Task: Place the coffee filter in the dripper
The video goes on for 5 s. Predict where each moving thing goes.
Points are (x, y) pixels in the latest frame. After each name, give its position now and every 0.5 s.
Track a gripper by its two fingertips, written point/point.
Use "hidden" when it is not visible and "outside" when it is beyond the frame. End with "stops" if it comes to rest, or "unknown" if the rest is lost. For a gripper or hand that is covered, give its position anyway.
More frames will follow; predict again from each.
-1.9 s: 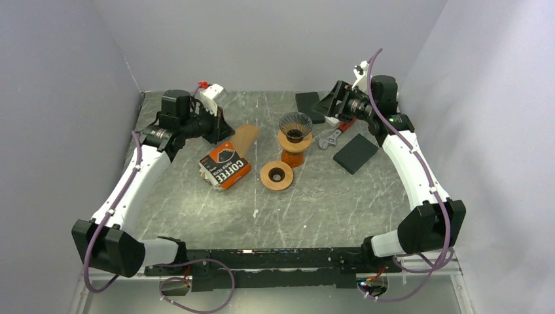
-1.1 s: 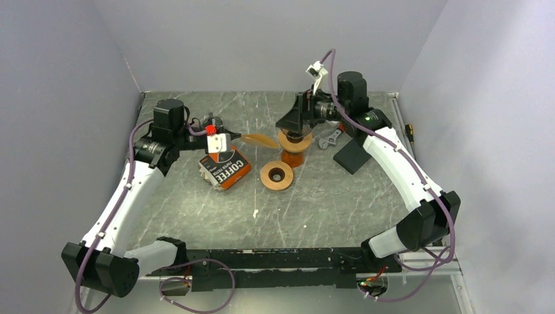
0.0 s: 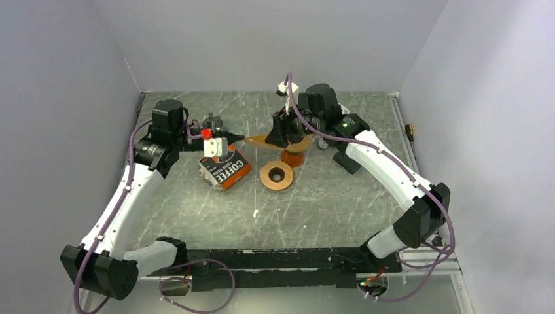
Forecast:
brown paper coffee filter: (265, 141) (264, 135) (281, 112) (293, 107) (303, 104) (300, 109) (296, 115) (294, 118) stops
robot's left gripper: (244, 138)/(244, 138) (241, 119)/(245, 149) (231, 113)/(245, 137) (240, 118)/(257, 120) (261, 111)/(279, 107) (271, 109)/(292, 108) (267, 114)/(287, 113) (274, 114)/(291, 113) (280, 117)/(287, 117) (289, 119)/(289, 119) (291, 120)/(291, 120)
robot's right gripper: (265, 140)/(273, 132) (269, 135)/(269, 135) (288, 115)/(288, 115) (303, 108)/(303, 108) (311, 109)/(311, 109) (303, 119)/(303, 119) (304, 118)/(304, 118) (299, 119)/(300, 119) (303, 116)/(304, 116) (298, 117)/(307, 116) (298, 117)/(311, 116)

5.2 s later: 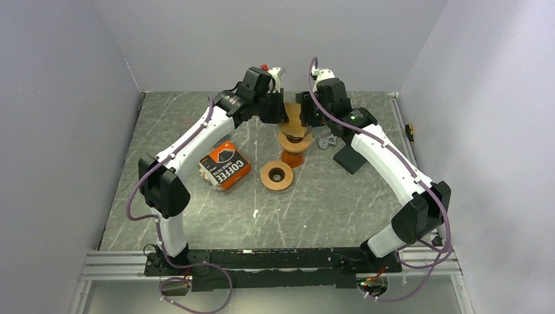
robot's left gripper: (288, 121)/(288, 121) (288, 118)/(288, 118) (287, 122)/(290, 122) (276, 116)/(294, 119) (270, 115)/(290, 118) (268, 121)/(286, 123) (270, 121)/(287, 122) (272, 126)/(286, 128) (272, 126)/(286, 128) (272, 126)/(287, 128) (273, 121)/(288, 123)
robot's right gripper: (302, 116)/(314, 114) (304, 117)/(317, 115) (298, 123)/(312, 120) (296, 122)/(313, 119) (295, 123)/(315, 119) (290, 127)/(308, 125) (295, 125)/(307, 124) (299, 130)/(308, 129) (300, 129)/(306, 129) (296, 128)/(312, 127) (295, 123)/(310, 122)

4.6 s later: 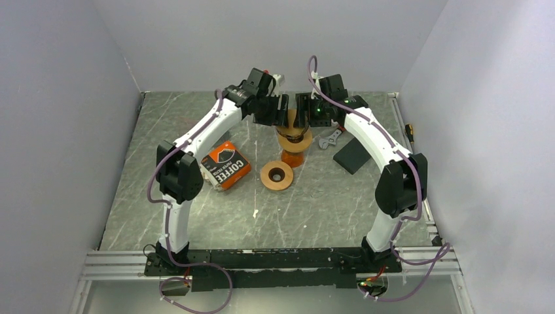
robot's left gripper: (272, 124)/(288, 126) (273, 122)/(288, 123) (274, 126)/(288, 128) (275, 126)/(288, 127) (275, 126)/(286, 128) (274, 126)/(287, 129) (273, 126)/(287, 129) (273, 126)/(289, 129) (271, 116)/(290, 120) (265, 115)/(285, 118) (229, 115)/(252, 114)
robot's right gripper: (295, 125)/(311, 125) (296, 123)/(311, 123) (300, 128)/(311, 128) (300, 130)/(310, 129) (298, 127)/(311, 127) (293, 125)/(312, 124) (297, 127)/(310, 126) (297, 128)/(310, 126) (296, 116)/(312, 115) (299, 112)/(316, 112) (305, 108)/(323, 109)

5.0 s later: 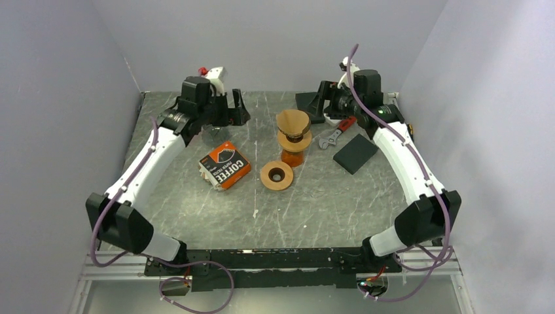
wooden ring holder: (277, 175) (277, 175) (277, 175) (276, 175) (275, 174) (274, 173) (263, 145) (252, 115) (260, 108) (270, 104) (273, 101)
robot's left gripper: (227, 116)/(250, 116) (222, 146)/(243, 144) (251, 173)/(270, 171) (253, 179)/(272, 174) (259, 175)/(272, 172) (259, 174)/(268, 172) (240, 156)/(250, 155) (234, 114)/(243, 113) (237, 109)/(247, 108) (234, 110)/(255, 108) (235, 105)/(244, 99)
robot's right gripper: (307, 108)/(325, 110) (318, 110)/(335, 115) (318, 109)/(334, 114) (317, 109)/(333, 114) (318, 109)/(334, 115) (320, 109)/(336, 114) (317, 100)/(332, 106) (292, 95)/(303, 99) (267, 106)/(273, 109) (268, 110)/(269, 110) (286, 101)/(287, 102)

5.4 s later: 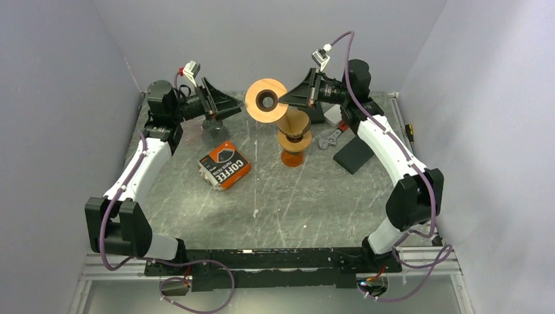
wooden ring holder: (266, 101) (260, 103) (258, 110) (242, 115) (225, 120) (215, 123) stops
robot's left gripper: (240, 109)/(243, 103) (247, 109)/(247, 109) (247, 115)/(247, 114) (237, 121)/(237, 120) (216, 125)/(216, 124) (207, 127)/(207, 126) (208, 127)/(209, 126) (206, 125)/(206, 124) (206, 126)/(207, 124) (201, 139)/(206, 130) (191, 138)/(201, 126)
robot's right gripper: (278, 100)/(279, 100) (271, 102)/(271, 103) (272, 103)/(281, 108) (284, 103)/(297, 106) stops

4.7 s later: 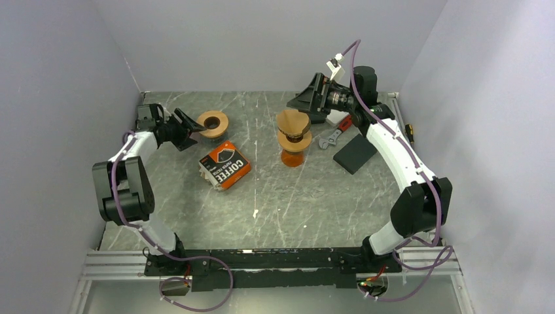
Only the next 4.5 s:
clear pink dripper cone: (192, 133) (192, 133) (192, 133) (190, 131) (179, 123) (168, 115) (173, 111) (212, 115) (251, 119) (259, 127)
robot's left gripper: (197, 141)/(205, 129) (181, 138)/(194, 127) (182, 133)/(190, 123) (184, 127)/(188, 121) (187, 121)/(188, 121) (177, 122)/(177, 122) (167, 99)/(167, 99) (218, 107)/(218, 107) (245, 131)/(245, 131) (247, 140)/(247, 140)
robot's right gripper: (288, 104)/(299, 109) (289, 104)/(300, 109) (291, 106)/(302, 111) (295, 105)/(306, 111) (295, 104)/(306, 111) (294, 104)/(305, 111) (295, 104)/(306, 110) (295, 102)/(306, 108) (269, 93)/(283, 93) (249, 113)/(263, 113)

